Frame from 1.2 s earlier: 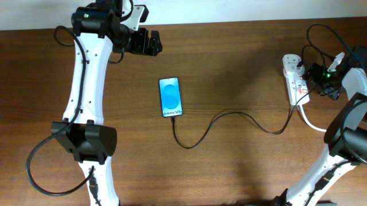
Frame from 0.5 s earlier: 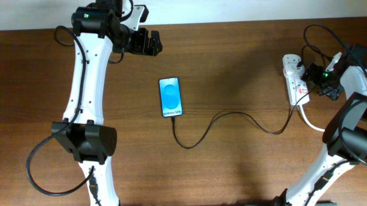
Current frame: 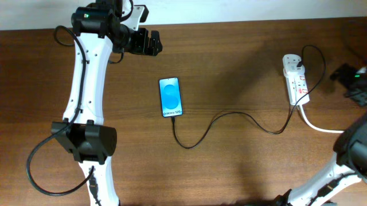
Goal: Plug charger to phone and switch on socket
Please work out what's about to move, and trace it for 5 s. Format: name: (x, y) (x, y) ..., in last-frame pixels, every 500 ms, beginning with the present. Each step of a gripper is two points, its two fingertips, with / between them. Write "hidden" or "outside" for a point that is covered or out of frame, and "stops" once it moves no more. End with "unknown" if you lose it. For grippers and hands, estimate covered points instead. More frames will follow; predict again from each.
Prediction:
robot's left gripper: (136, 47)/(161, 48) (136, 47)/(161, 48) (136, 47)/(161, 48) (135, 47)/(161, 48) (135, 47)/(161, 48) (135, 47)/(161, 48) (142, 44)/(169, 48) (99, 92)/(132, 96) (85, 123)/(119, 122) (94, 131)/(125, 131) (94, 130)/(125, 131)
robot's right gripper: (333, 77)/(353, 95) (308, 33)/(341, 41) (262, 68)/(295, 67) (253, 103)/(286, 89) (245, 129)/(275, 117) (243, 132)/(272, 119) stops

